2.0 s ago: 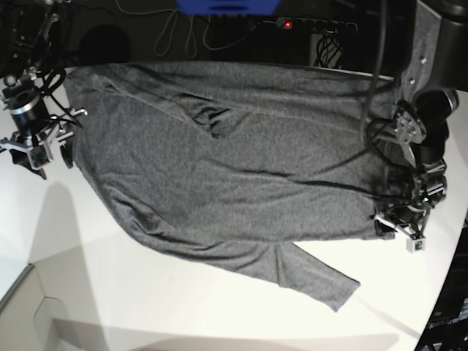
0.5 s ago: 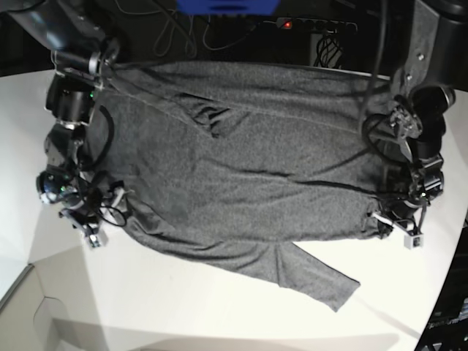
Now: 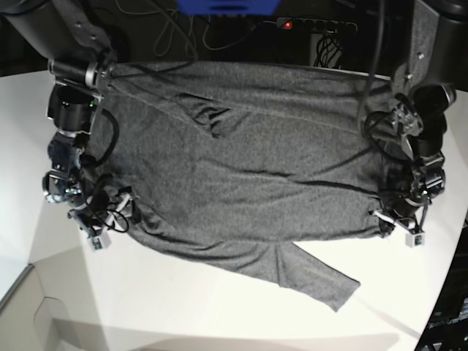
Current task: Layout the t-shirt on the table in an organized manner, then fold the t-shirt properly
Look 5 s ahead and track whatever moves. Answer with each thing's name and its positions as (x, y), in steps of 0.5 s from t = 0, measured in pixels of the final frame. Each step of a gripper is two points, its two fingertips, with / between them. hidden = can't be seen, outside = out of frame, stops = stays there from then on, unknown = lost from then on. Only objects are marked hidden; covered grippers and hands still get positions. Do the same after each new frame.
grey long-sleeved t-shirt: (235, 167) (235, 167) (235, 167) (236, 167) (238, 168) (238, 164) (238, 159) (238, 150) (233, 142) (231, 138) (231, 136)
robot's left gripper: (382, 224)/(381, 224) (382, 223)/(381, 223) (382, 223)/(381, 223) (393, 228)/(392, 228) (397, 236)/(396, 237) (402, 232)/(401, 233) (409, 215)/(407, 215) (426, 202)/(424, 202) (423, 176)/(422, 176) (417, 152)/(416, 152) (412, 142)/(411, 142)
robot's right gripper: (136, 217)/(115, 222) (127, 224)/(105, 227) (128, 219)/(115, 220) (103, 237)/(103, 237) (94, 228)/(94, 228) (91, 220)/(90, 220) (96, 194)/(96, 194) (74, 186)/(73, 186) (82, 159)/(81, 159) (88, 144)/(87, 144) (88, 134)/(87, 134)

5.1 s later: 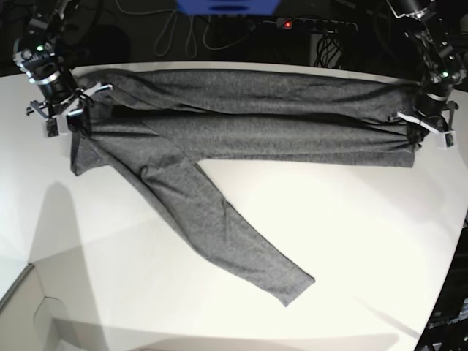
robot's left gripper: (412, 141)/(411, 142) (408, 142)/(407, 142) (405, 139)/(404, 140) (407, 139)/(401, 140) (409, 138)/(398, 140) stops
robot's right gripper: (88, 133)/(87, 133) (93, 111)/(93, 111) (94, 110)/(93, 110) (82, 112)/(61, 116) (129, 186)/(107, 194) (181, 217)/(162, 225) (209, 207)/(191, 217) (195, 220)/(177, 229) (192, 216)/(173, 224) (190, 220)/(173, 228) (173, 225)/(162, 229)

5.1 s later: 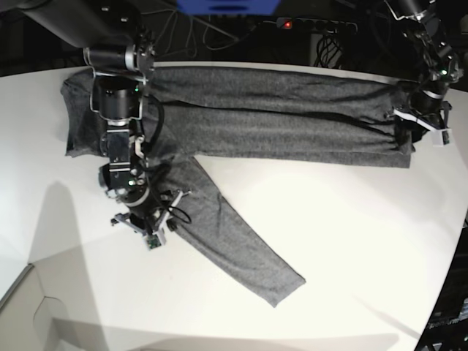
grey long-sleeved t-shirt: (231, 134) (231, 134) (230, 134) (235, 129) (237, 125) stops
robot's left gripper: (409, 138)/(397, 140) (409, 139)/(398, 140) (410, 138)/(398, 140) (409, 141)/(398, 142) (409, 142)/(398, 143) (409, 141)/(398, 143) (409, 141)/(398, 142) (419, 164)/(406, 164) (354, 232)/(323, 221) (234, 219)/(215, 203) (212, 226)/(192, 213)
robot's right gripper: (173, 225)/(163, 229) (172, 224)/(172, 225) (177, 234)/(176, 234) (242, 165)/(241, 166) (290, 116)/(289, 117) (290, 106)/(290, 107) (295, 67)/(280, 88) (262, 80)/(243, 99) (191, 117)/(168, 131) (127, 147)/(102, 155) (131, 148)/(106, 157)

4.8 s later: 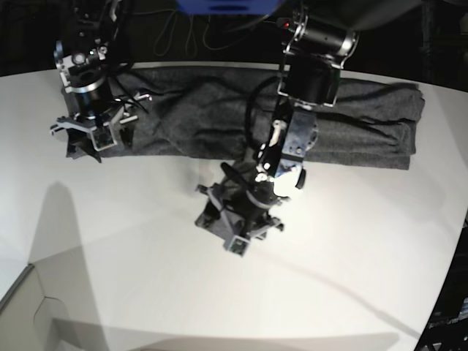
robot's left gripper: (228, 229)/(207, 219) (222, 224)/(202, 214) (222, 218)/(206, 211) (236, 245)/(235, 245) (325, 219)/(324, 219) (402, 182)/(402, 183) (421, 170)/(420, 171) (409, 148)/(409, 149) (420, 123)/(412, 132) (427, 126)/(417, 135) (433, 131)/(408, 136)
robot's right gripper: (129, 148)/(104, 156) (128, 153)/(103, 162) (128, 159)/(103, 167) (129, 157)/(104, 165) (136, 153)/(111, 162) (142, 142)/(118, 151) (147, 142)/(123, 151) (148, 142)/(124, 151) (148, 142)/(124, 151) (152, 142)/(128, 151) (139, 149)/(109, 157)

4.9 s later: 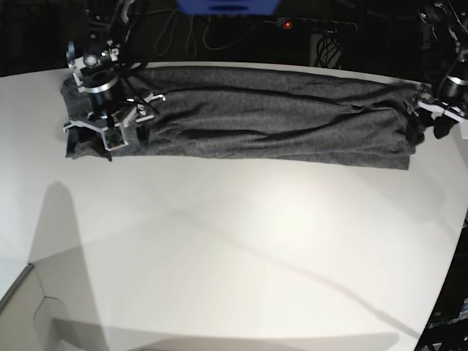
grey long-sleeved t-shirt: (237, 117) (237, 117) (237, 117) (237, 117) (238, 117) (239, 117) (245, 119) (254, 120) (260, 121) (254, 120) (239, 117)
robot's left gripper: (435, 138)/(412, 143) (430, 131)/(407, 134) (420, 137)/(397, 141) (409, 139)/(387, 143) (404, 137)/(401, 138) (408, 145)/(405, 146) (415, 152)/(412, 153) (434, 164)/(431, 165) (439, 167)/(435, 168) (409, 167)/(405, 166) (323, 156)/(318, 154)
robot's right gripper: (143, 146)/(113, 155) (132, 145)/(102, 153) (132, 141)/(102, 149) (132, 142)/(102, 150) (132, 143)/(102, 150) (131, 144)/(101, 151) (132, 135)/(102, 143) (130, 117)/(102, 123) (119, 122)/(91, 126) (123, 123)/(95, 128) (123, 126)/(94, 131)

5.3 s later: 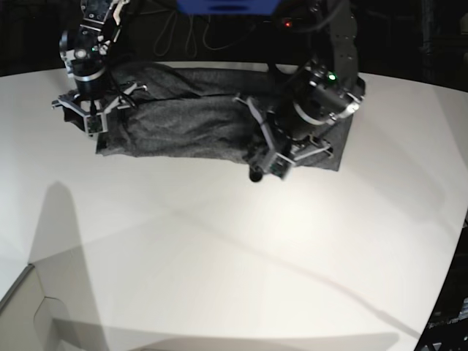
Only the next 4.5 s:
robot's left gripper: (260, 151)/(255, 148) (255, 145)/(251, 142) (253, 151)/(248, 148) (238, 145)/(234, 142) (229, 150)/(213, 139) (291, 163)/(291, 163) (265, 128)/(265, 128) (242, 119)/(242, 119) (282, 137)/(282, 137) (283, 150)/(283, 150)

